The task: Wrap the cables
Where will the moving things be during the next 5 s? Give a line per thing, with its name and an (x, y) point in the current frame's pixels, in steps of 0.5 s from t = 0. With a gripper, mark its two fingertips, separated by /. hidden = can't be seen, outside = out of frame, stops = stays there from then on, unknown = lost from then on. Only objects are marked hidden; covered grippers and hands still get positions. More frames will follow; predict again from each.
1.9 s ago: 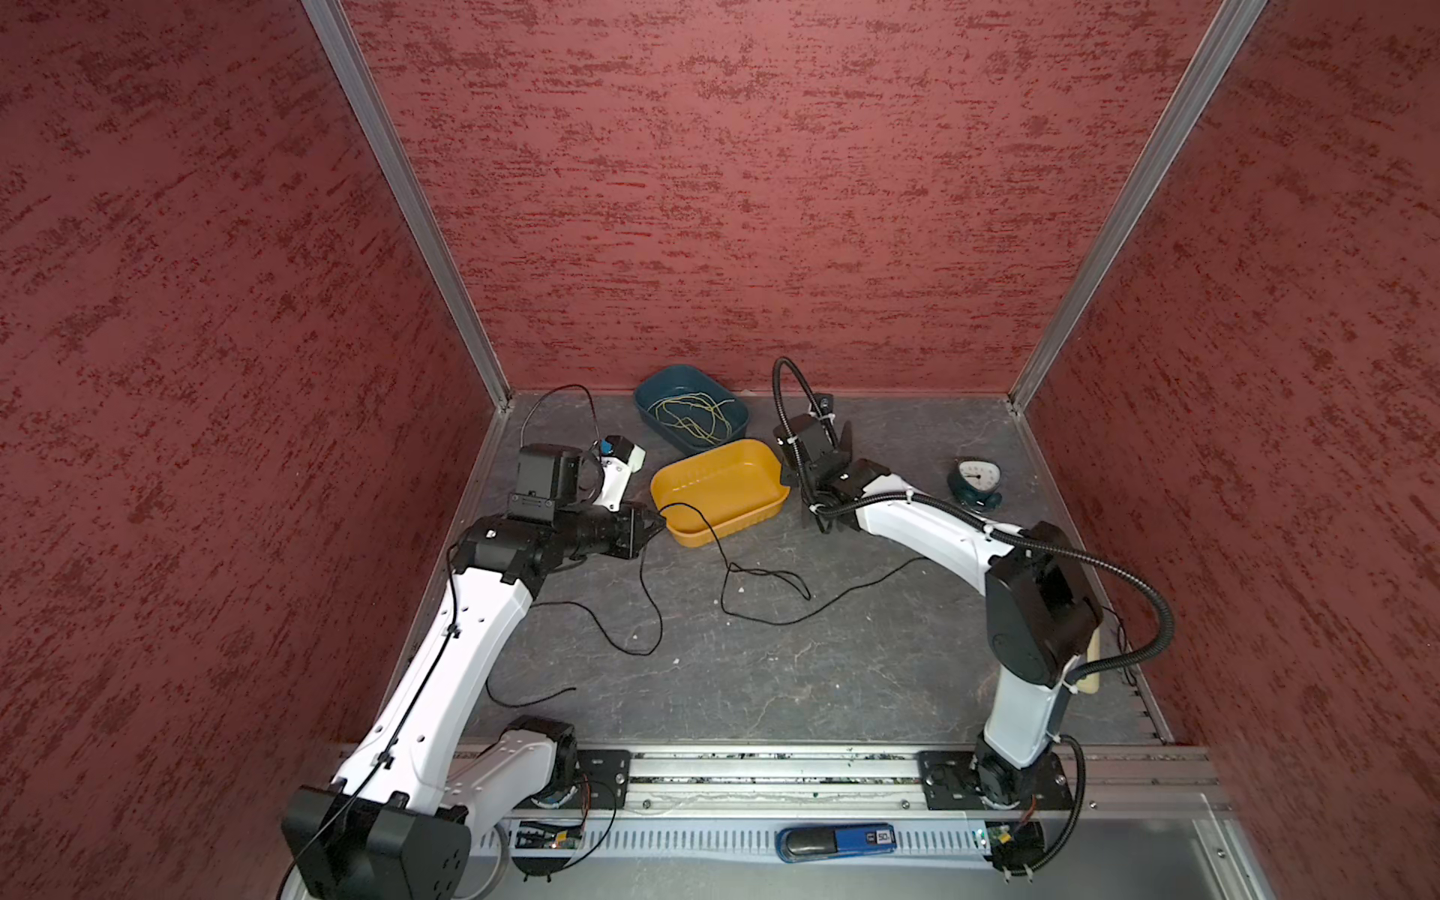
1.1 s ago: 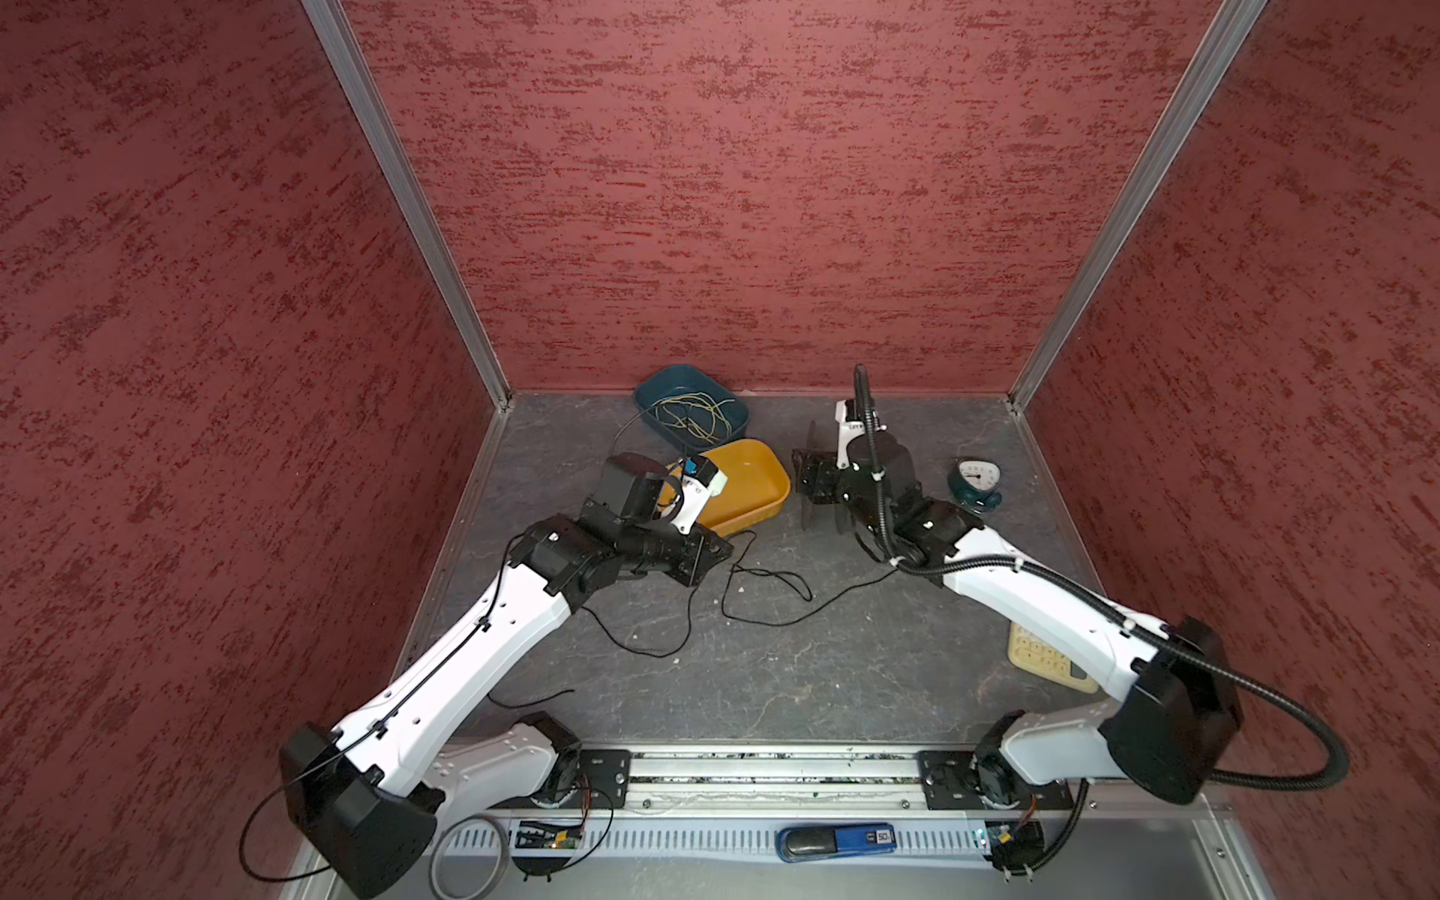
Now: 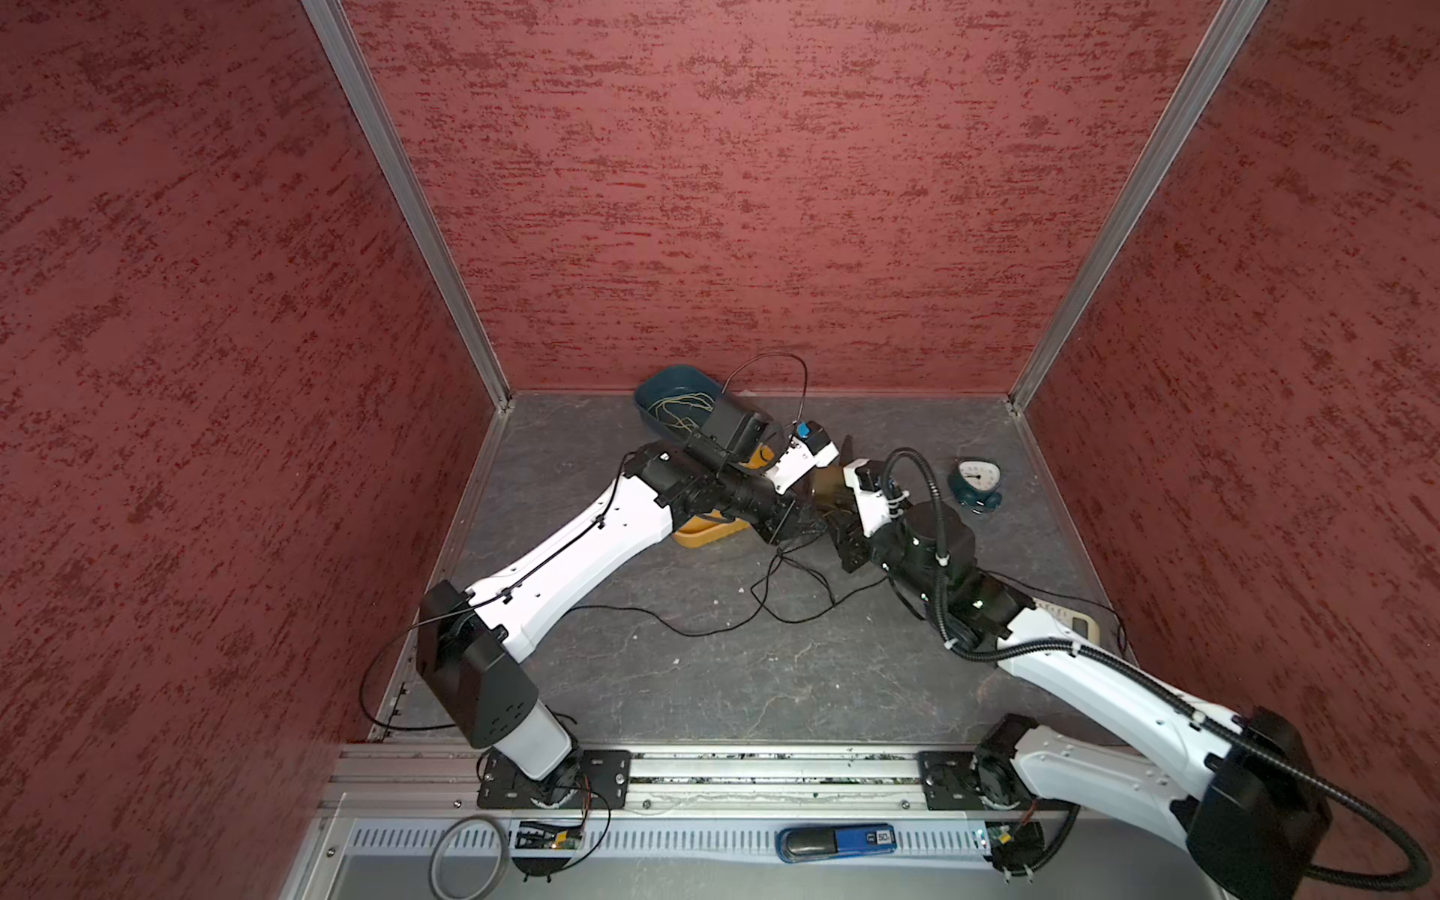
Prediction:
black cable: (781, 592) (796, 577) (819, 562) (840, 556) (844, 558) (849, 555) (850, 553) (850, 553) (855, 559) (862, 574) (856, 583)
grey spool with brown core: (830, 486) (830, 499) (830, 513) stops
robot's left gripper: (824, 528)/(825, 529) (788, 539)/(809, 556) (750, 524)/(760, 528) (744, 540)/(769, 551) (756, 547)/(783, 566) (756, 530)/(782, 550) (753, 517)/(777, 542) (772, 512)/(789, 532) (781, 515)/(782, 516) (800, 496)/(801, 497) (815, 481)/(815, 482)
robot's right gripper: (814, 507)/(828, 499) (837, 478)/(838, 477) (901, 458)/(902, 458) (931, 454)/(932, 454) (932, 455)/(933, 455) (937, 455)/(938, 455) (929, 459)/(930, 459) (927, 463)/(928, 463) (950, 464)/(954, 465) (937, 474)/(991, 486) (885, 476)/(931, 463)

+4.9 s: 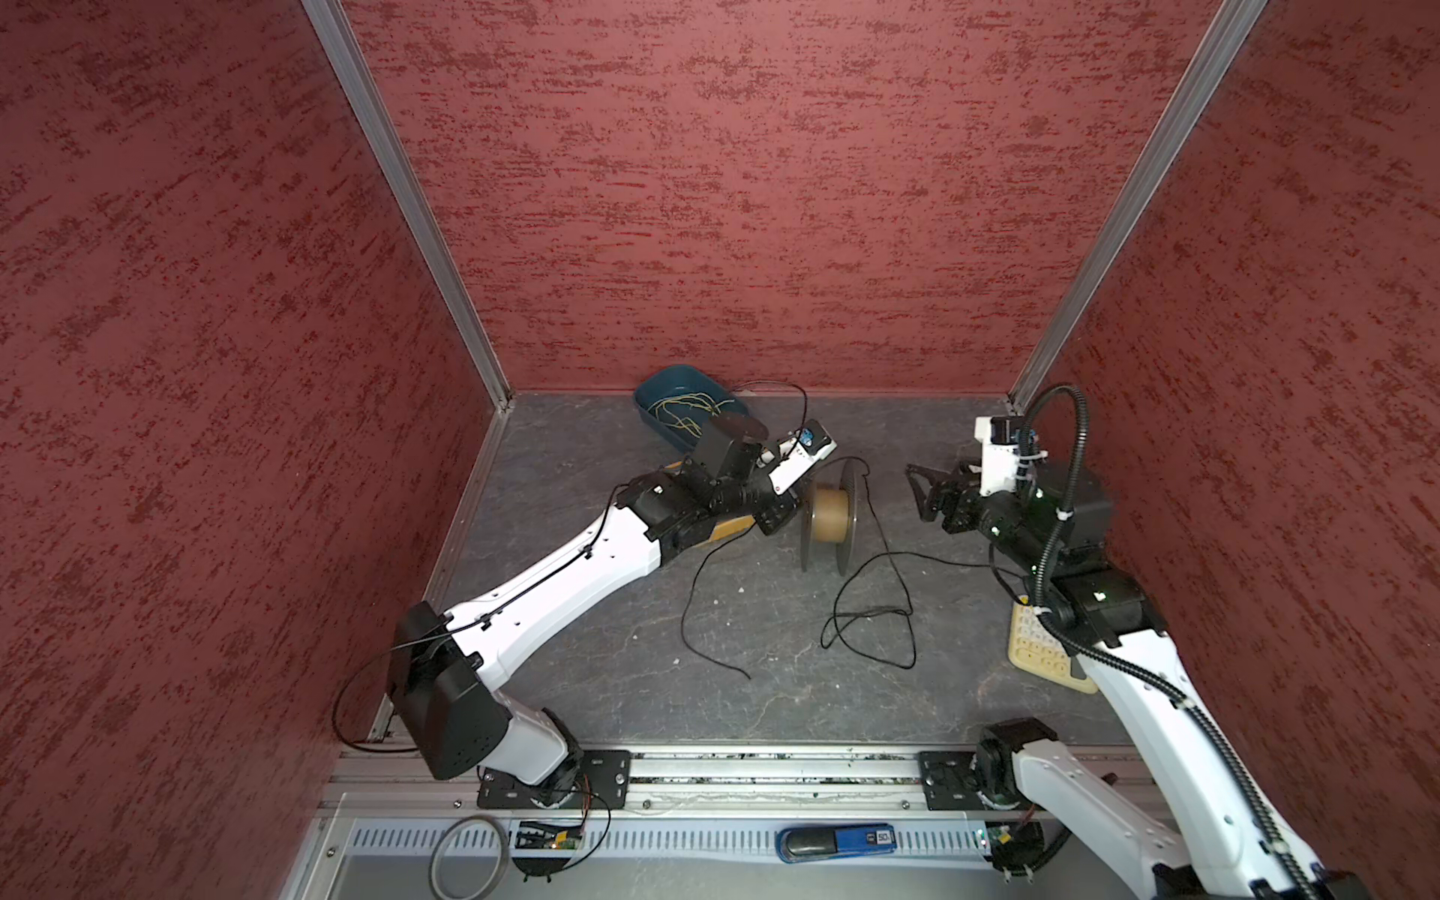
black cable: (855, 583) (860, 584) (868, 581) (875, 575) (875, 570) stops
grey spool with brown core: (830, 515) (830, 526) (830, 541) (830, 551) stops
robot's left gripper: (809, 482)/(810, 483) (825, 495)/(826, 496) (809, 494)/(820, 518) (766, 509)/(789, 539) (751, 503)/(778, 527) (751, 490)/(776, 513) (771, 492)/(780, 501) (771, 488)/(791, 509) (779, 500)/(784, 504) (769, 482)/(770, 483) (790, 472)/(791, 473)
robot's right gripper: (904, 470)/(953, 462) (835, 496)/(875, 471) (847, 475)/(847, 474) (852, 465)/(853, 465) (859, 462)/(859, 461) (861, 462)/(861, 462) (872, 457)/(872, 456) (871, 452)/(871, 452) (870, 456)/(871, 456) (889, 464)/(892, 463) (916, 461)/(969, 464)

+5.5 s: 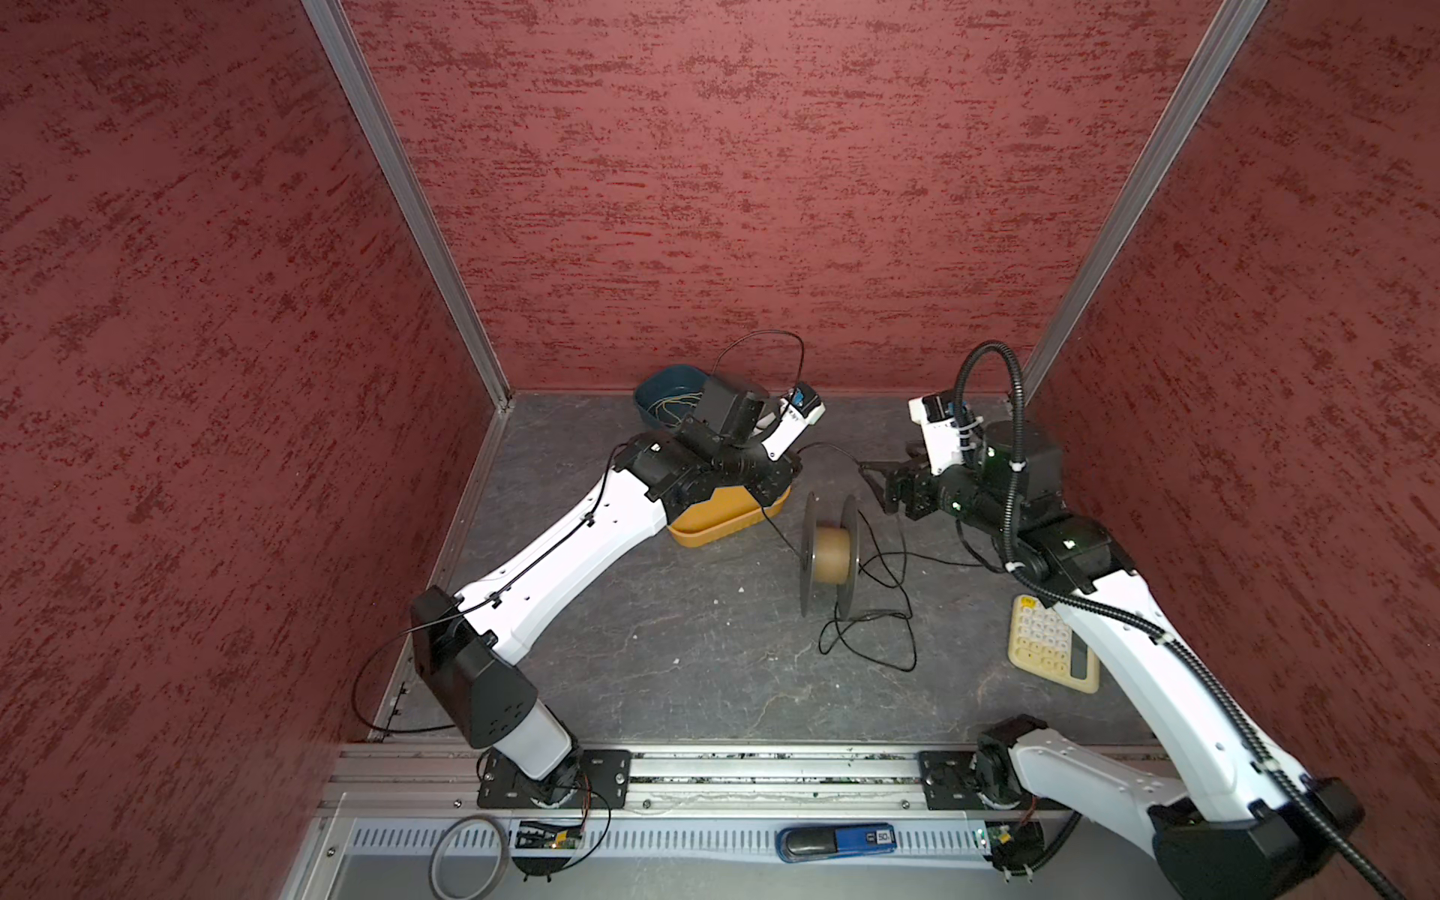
grey spool with brown core: (830, 553) (830, 553) (830, 553) (830, 553) (830, 553) (821, 543) (799, 517) (790, 506) (790, 509) (789, 515) (787, 523)
robot's left gripper: (796, 461)/(797, 461) (811, 471)/(812, 472) (800, 450)/(826, 486) (773, 491)/(804, 515) (800, 533)/(830, 548) (808, 532)/(812, 534) (774, 488)/(776, 489) (768, 476)/(789, 484) (754, 459)/(789, 472) (700, 479)/(737, 487) (718, 503)/(749, 512)
robot's right gripper: (859, 467)/(902, 448) (840, 473)/(861, 459) (859, 474)/(860, 473) (921, 448)/(923, 448) (936, 461)/(938, 461) (946, 464)/(947, 464) (945, 468)/(946, 468) (924, 473)/(925, 473) (883, 486)/(884, 486) (846, 511)/(846, 511) (844, 508)/(845, 508)

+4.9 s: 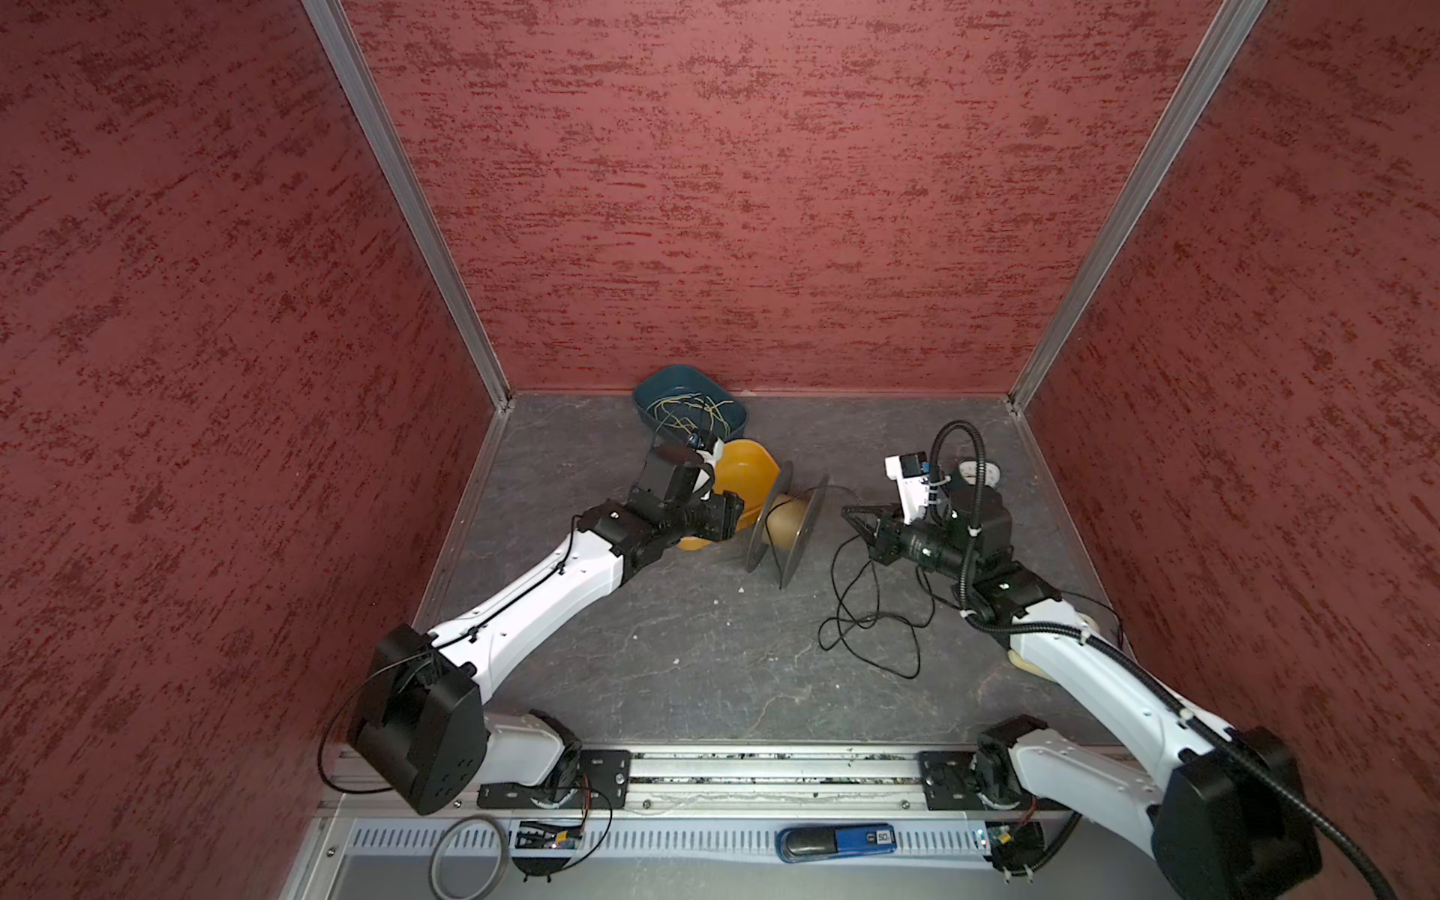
grey spool with brown core: (788, 522) (786, 528) (783, 533) (783, 533) (779, 535) (753, 493) (748, 475) (749, 469) (742, 471) (731, 461) (721, 444)
robot's left gripper: (712, 499)/(744, 507) (749, 514)/(778, 528) (761, 519)/(776, 526) (767, 515)/(776, 519) (766, 516)/(769, 517) (737, 471)/(740, 471) (728, 440)/(730, 441) (725, 446)/(728, 447) (719, 449)/(722, 449) (702, 444)/(705, 444) (685, 433)/(688, 433)
robot's right gripper: (842, 510)/(843, 510) (847, 500)/(848, 500) (843, 510)/(843, 510) (842, 512)/(842, 512) (839, 510)/(841, 510) (828, 506)/(856, 493) (813, 548)/(835, 532) (794, 537)/(819, 520) (792, 521)/(803, 513) (783, 511)/(787, 509) (784, 503)/(784, 503)

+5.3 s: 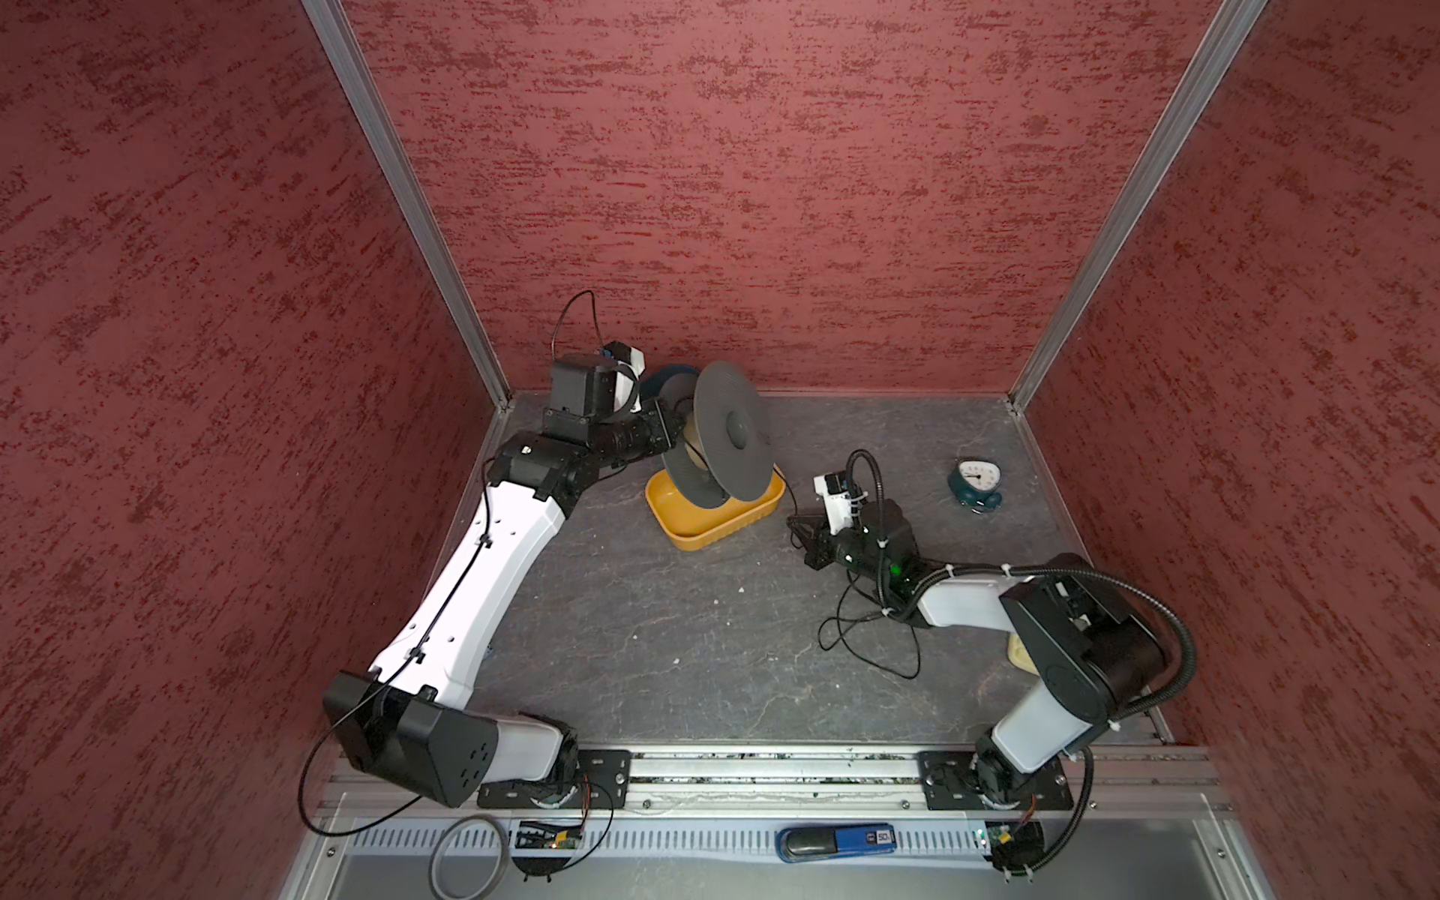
grey spool with brown core: (716, 434) (727, 430) (727, 443) (735, 457) (743, 470) (740, 475) (731, 477) (725, 473) (736, 468) stops
robot's left gripper: (681, 421)/(684, 420) (693, 416)/(696, 415) (704, 412)/(707, 412) (718, 420)/(721, 420) (727, 437)/(730, 437) (724, 440)/(726, 441) (722, 450)/(725, 451) (706, 448)/(708, 449) (714, 428)/(718, 429) (723, 432)/(726, 432) (711, 429)/(714, 429)
robot's right gripper: (786, 521)/(787, 521) (748, 555)/(749, 554) (750, 518)/(751, 517) (785, 487)/(786, 486) (784, 448)/(785, 448) (779, 444)/(780, 443) (784, 431)/(789, 429) (795, 450)/(804, 447) (789, 504)/(820, 488) (782, 504)/(809, 486) (775, 502)/(786, 494)

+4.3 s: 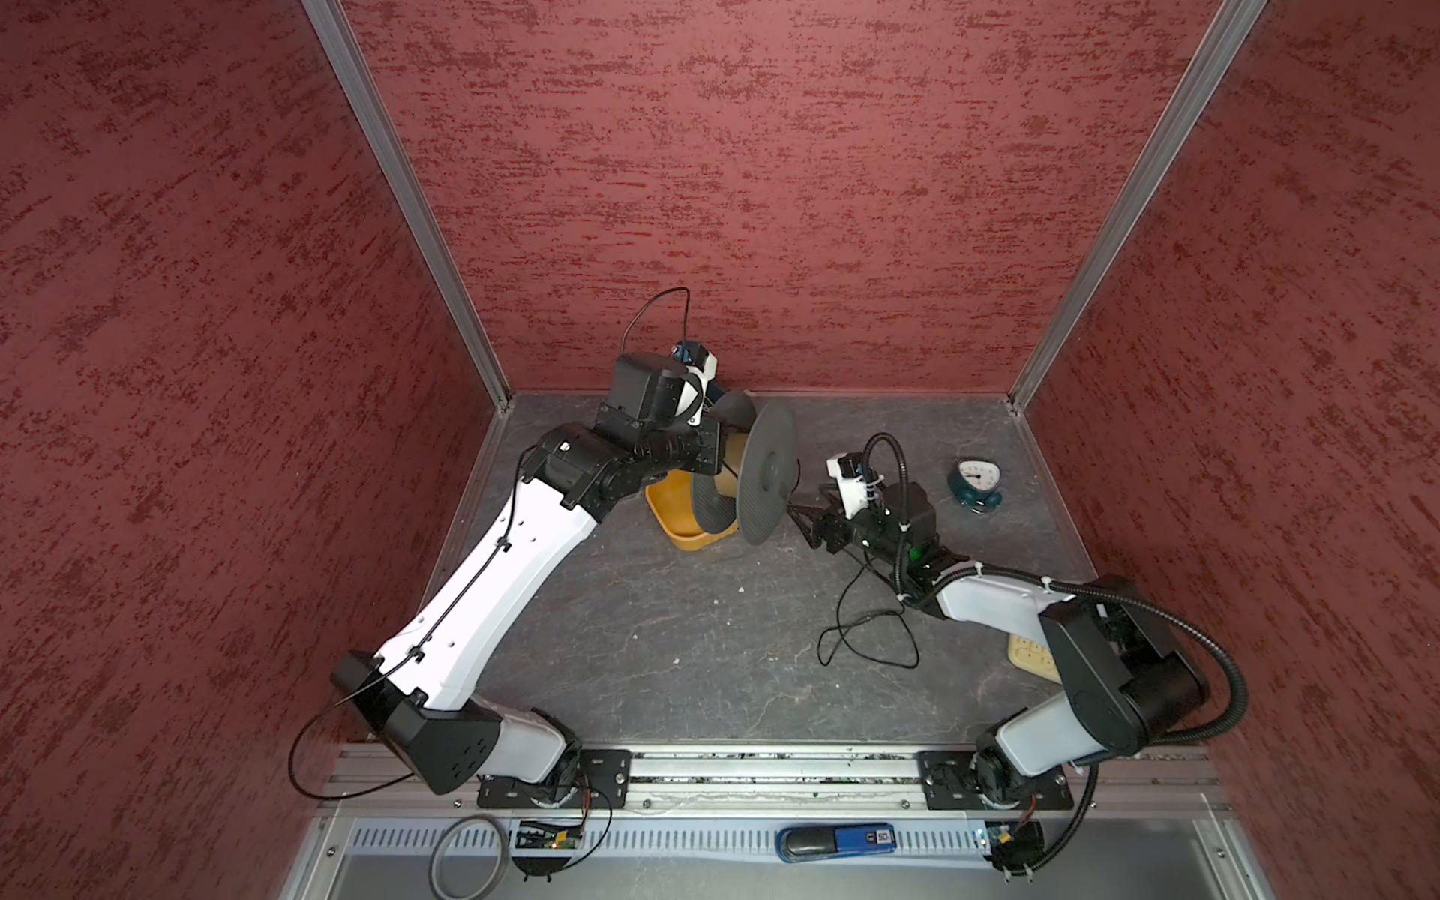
black cable: (878, 576) (878, 576) (878, 578) (872, 580) (862, 584) (858, 585) (861, 589) (860, 588) (862, 587) (864, 584) (848, 555)
grey spool with brown core: (747, 468) (745, 466) (730, 453) (719, 435) (716, 434) (723, 457) (726, 454) (732, 456) (733, 466) (728, 487) (737, 496)
robot's left gripper: (723, 432)/(725, 433) (719, 430)/(722, 430) (704, 428)/(707, 428) (683, 410)/(685, 409) (684, 407)/(687, 406) (704, 431)/(707, 431) (706, 421)/(709, 422) (714, 427)/(717, 427) (715, 435)/(719, 435) (721, 463)/(724, 463) (724, 460)/(727, 461)
robot's right gripper: (789, 507)/(818, 488) (772, 506)/(793, 491) (782, 501)/(783, 501) (778, 517)/(779, 516) (734, 538)/(735, 537) (739, 514)/(740, 513) (753, 493)/(754, 492) (763, 505)/(764, 504) (765, 499)/(774, 493) (771, 481)/(780, 475) (796, 439)/(803, 436)

